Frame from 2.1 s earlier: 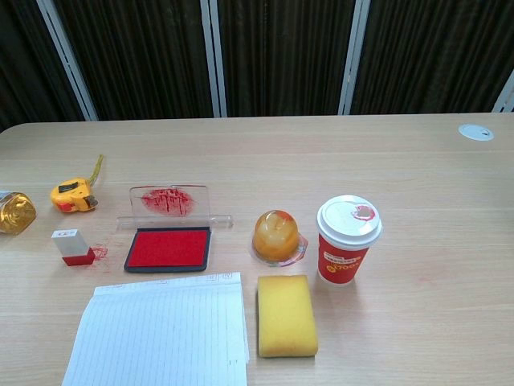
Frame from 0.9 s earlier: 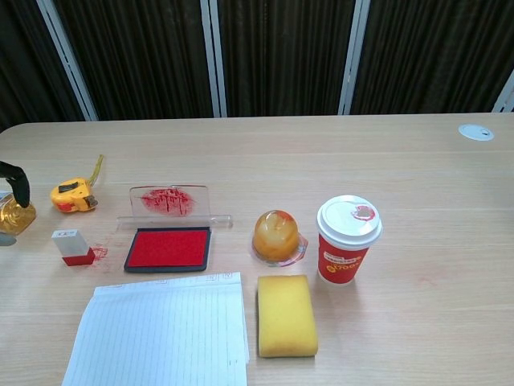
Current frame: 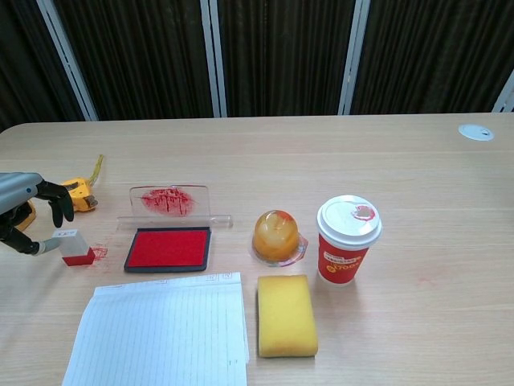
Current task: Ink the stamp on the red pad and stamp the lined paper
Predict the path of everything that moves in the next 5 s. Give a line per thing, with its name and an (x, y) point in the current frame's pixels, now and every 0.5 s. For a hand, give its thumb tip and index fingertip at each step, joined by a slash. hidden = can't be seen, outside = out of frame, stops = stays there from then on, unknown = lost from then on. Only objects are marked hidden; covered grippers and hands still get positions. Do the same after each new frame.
white and red stamp: (74, 248) (74, 247) (77, 243) (91, 231) (144, 207) (170, 221) (177, 224) (180, 226) (179, 228) (179, 228) (179, 224)
five-fingered robot hand: (59, 241)/(70, 220) (67, 242)/(74, 225) (72, 238)/(75, 223) (87, 228)/(89, 213) (139, 202)/(141, 187) (168, 216)/(172, 202) (176, 218)/(179, 205) (179, 223)/(182, 208) (178, 226)/(181, 211) (178, 227)/(181, 211) (178, 222)/(181, 206)

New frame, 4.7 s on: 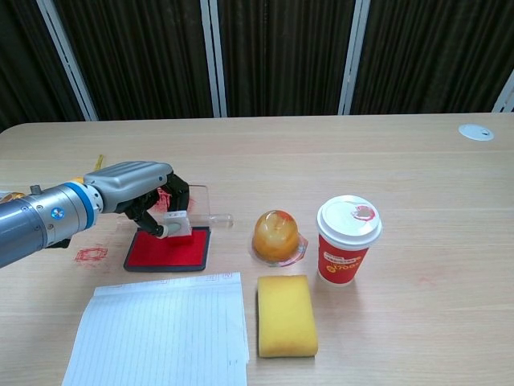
white and red stamp: (178, 228) (180, 220) (180, 233) (194, 264) (204, 279) (205, 281) (206, 284) (206, 284) (205, 282) (200, 265) (130, 220)
five-fingered robot hand: (177, 228)/(181, 211) (178, 218)/(181, 202) (177, 230)/(182, 213) (192, 262)/(197, 243) (203, 277)/(207, 259) (206, 280)/(209, 261) (208, 285)/(212, 266) (209, 288)/(213, 266) (208, 286)/(212, 265) (203, 268)/(206, 247) (132, 222)/(137, 203)

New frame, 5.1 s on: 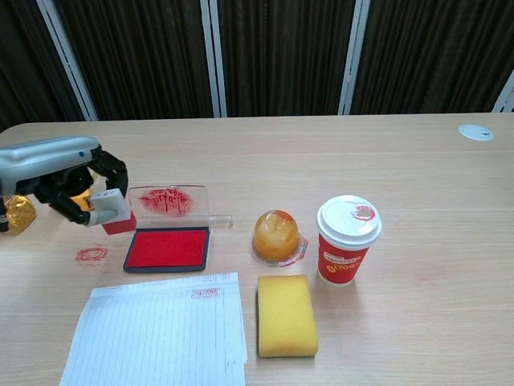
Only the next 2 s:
white and red stamp: (113, 211) (86, 235) (79, 241) (78, 247) (80, 248)
five-fingered robot hand: (115, 213)/(120, 195) (86, 237)/(92, 220) (79, 243)/(85, 226) (76, 248)/(82, 231) (70, 258)/(92, 225)

